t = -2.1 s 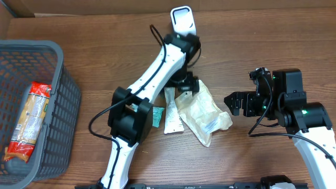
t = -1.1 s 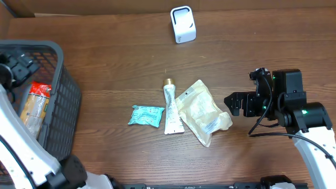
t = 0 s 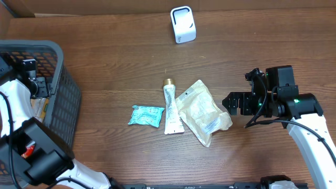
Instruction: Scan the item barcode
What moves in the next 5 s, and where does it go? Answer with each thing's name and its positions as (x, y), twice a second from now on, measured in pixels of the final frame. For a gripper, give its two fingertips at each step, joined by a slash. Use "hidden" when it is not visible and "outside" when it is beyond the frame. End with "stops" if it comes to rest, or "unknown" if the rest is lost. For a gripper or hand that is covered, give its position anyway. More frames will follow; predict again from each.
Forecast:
orange-ended spaghetti pack: (30, 121) (30, 121) (30, 121) (31, 118) (32, 107) (42, 121) (42, 121) (41, 122) (41, 122) (40, 121) (25, 107)
left gripper: (50, 83)/(50, 93) (50, 91)/(48, 102) (46, 94)/(45, 106) (41, 96)/(41, 105) (31, 87)/(35, 98) (33, 87)/(37, 99) (42, 93)/(42, 105) (48, 96)/(45, 109) (49, 97)/(46, 108) (48, 95)/(45, 105) (30, 89)/(30, 98)

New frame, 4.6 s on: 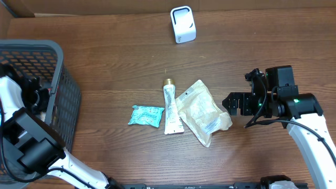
orange-ended spaghetti pack: (39, 121) (22, 104) (25, 92) (89, 94) (122, 118) (132, 115) (137, 113) (140, 112) stops
small teal packet: (146, 116) (146, 116) (146, 116) (146, 116) (147, 116) (153, 113) (158, 112) (163, 112) stops
white tube with gold cap: (172, 108) (172, 108) (172, 108) (172, 108) (172, 108) (172, 108) (175, 108) (180, 107) stops
beige pouch with brown label: (202, 112) (202, 112) (202, 112) (202, 112) (202, 112) (202, 112) (205, 112) (210, 113) stops
left gripper: (48, 95)/(45, 104) (25, 88)/(26, 97) (27, 81)/(29, 90) (94, 76)/(91, 87) (128, 94)/(128, 103) (139, 92)/(139, 100) (145, 79)/(144, 87) (150, 64)/(149, 72) (123, 57)/(122, 64) (85, 68)/(81, 71) (88, 66)/(84, 69)
right gripper: (222, 102)/(226, 105) (222, 102)/(226, 105) (222, 102)/(226, 105) (222, 102)/(226, 105) (222, 103)/(226, 106) (222, 103)/(226, 106) (220, 101)/(224, 104) (218, 99)/(222, 102) (218, 98)/(222, 102) (217, 98)/(222, 101) (214, 106)/(218, 108)

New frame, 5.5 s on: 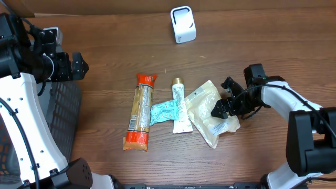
beige pouch with brown label: (211, 113) (208, 116) (216, 94) (246, 100) (243, 99) (244, 99) (246, 99) (254, 96) (264, 93) (261, 90) (249, 89)
right gripper: (211, 113)/(216, 115) (215, 118)/(217, 119) (220, 92)/(222, 94) (231, 100)/(234, 100) (223, 106)/(226, 105) (209, 112)/(225, 111) (208, 116)/(232, 115) (232, 103)/(250, 107) (253, 86)/(264, 97) (251, 83)/(259, 94) (236, 91)/(242, 97)

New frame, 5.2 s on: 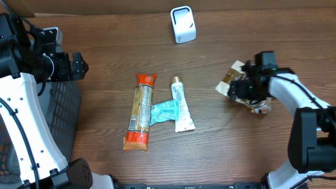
beige pouch with brown label: (244, 88) (235, 92) (233, 93) (232, 93) (229, 88) (225, 81) (213, 82) (219, 88) (216, 96) (213, 103) (214, 104)
right gripper: (229, 93)/(235, 98) (219, 94)/(227, 95) (220, 114)/(240, 119) (233, 108)/(250, 117) (238, 101)/(249, 108) (241, 95)/(244, 98) (233, 87)/(235, 89) (238, 85)/(240, 87) (235, 87)/(237, 88) (231, 87)/(236, 90) (229, 85)/(241, 91)

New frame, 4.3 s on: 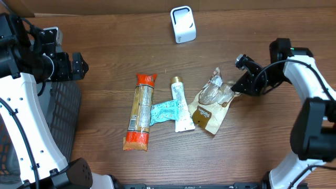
beige pouch with brown label: (213, 103) (214, 104) (213, 104) (212, 104) (211, 104) (208, 100) (207, 97) (205, 95) (211, 87) (217, 79) (218, 76)
right gripper: (232, 88)/(234, 90) (230, 85)/(241, 91) (226, 87)/(237, 93) (221, 89)/(232, 95) (216, 92)/(226, 98) (209, 92)/(216, 96) (206, 95)/(209, 97) (203, 94)/(205, 96) (209, 87)/(211, 88) (215, 79)/(217, 81) (217, 76)/(218, 78)

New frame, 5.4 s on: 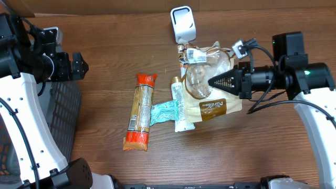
beige pouch with brown label: (209, 82) (210, 52) (209, 18) (200, 16) (198, 18) (196, 21) (199, 21) (202, 18) (201, 21) (218, 33) (256, 49)
right gripper: (208, 81)/(210, 83) (206, 51)/(208, 51) (206, 16)/(208, 16) (197, 15)/(200, 15) (194, 16)/(197, 17) (191, 18)/(193, 20) (194, 18)/(196, 19) (196, 16)/(199, 17) (196, 19)/(199, 20) (214, 29)/(217, 30) (255, 47)/(258, 49)

